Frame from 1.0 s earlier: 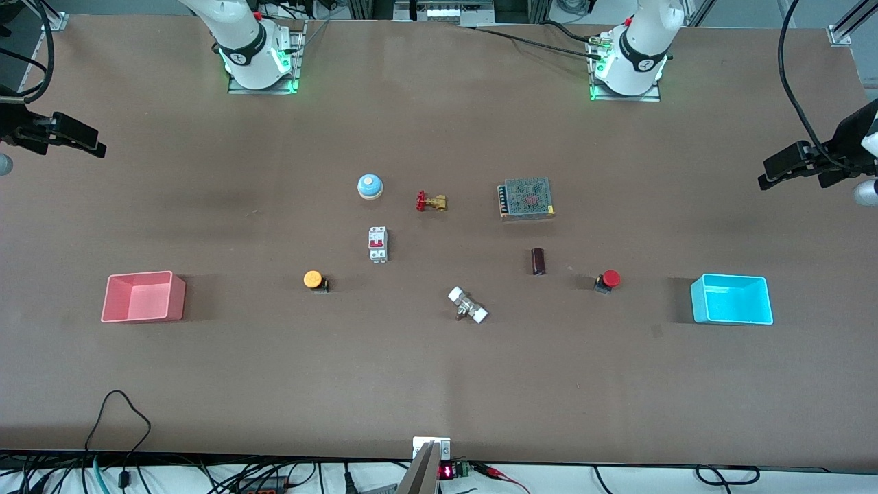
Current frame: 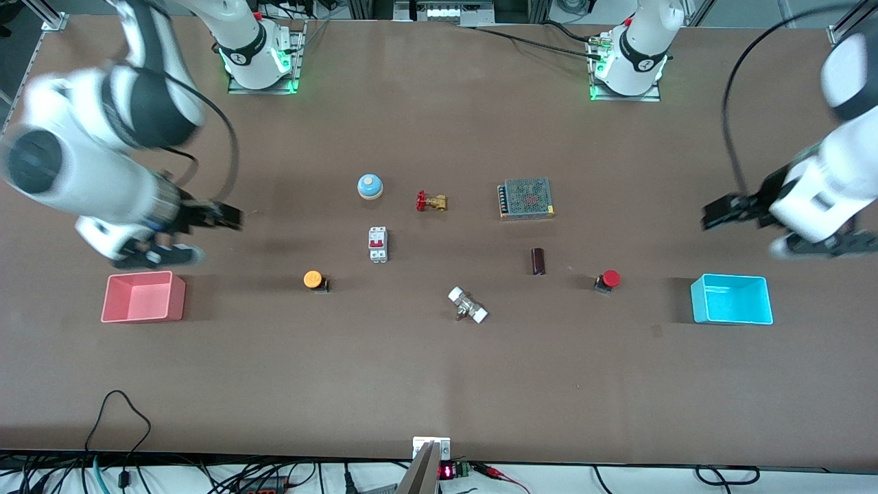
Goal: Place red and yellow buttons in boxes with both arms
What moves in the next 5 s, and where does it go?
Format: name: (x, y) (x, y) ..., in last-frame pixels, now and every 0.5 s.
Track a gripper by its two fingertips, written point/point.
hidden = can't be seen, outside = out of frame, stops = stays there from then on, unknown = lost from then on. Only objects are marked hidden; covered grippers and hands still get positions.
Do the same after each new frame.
yellow push button: (316, 281) (316, 281) (316, 281) (316, 281) (316, 281) (315, 282) (300, 285) (190, 282) (115, 282) (128, 288) (140, 294)
red push button: (606, 281) (606, 281) (606, 281) (606, 281) (606, 281) (609, 282) (643, 291) (690, 290) (725, 291) (727, 296) (729, 301)
robot's left gripper: (704, 225)/(754, 223) (641, 273)/(684, 270) (603, 285)/(641, 280) (590, 280)/(625, 275) (593, 279)/(618, 275) (598, 282)/(613, 279) (633, 291)/(649, 288) (700, 287)/(717, 286) (722, 289)/(738, 289) (727, 298)/(743, 298) (723, 301)/(755, 301)
robot's right gripper: (190, 230)/(235, 227) (260, 269)/(300, 267) (292, 276)/(331, 273) (297, 283)/(334, 282) (301, 284)/(333, 284) (309, 285)/(327, 285) (299, 292)/(317, 292) (158, 288)/(179, 290) (111, 285)/(131, 285) (130, 296)/(149, 296) (136, 296)/(153, 296)

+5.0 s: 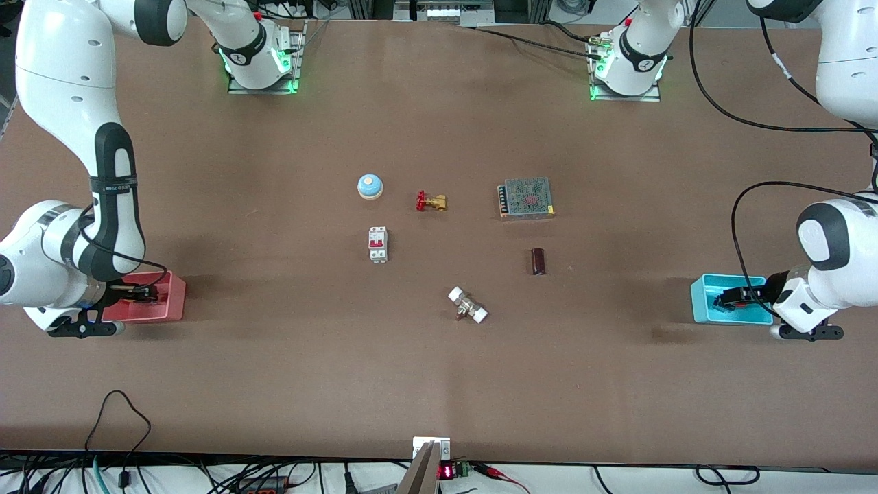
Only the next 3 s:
robot's left gripper: (723, 300)/(754, 301) (726, 302)/(767, 304) (703, 270)/(748, 270) (730, 208)/(782, 208) (748, 179)/(804, 180) (754, 174)/(811, 178) (756, 175)/(813, 177)
robot's right gripper: (136, 296)/(153, 296) (141, 296)/(159, 296) (125, 299)/(162, 299) (86, 288)/(126, 287) (87, 273)/(130, 271) (104, 246)/(147, 244) (61, 207)/(114, 206)

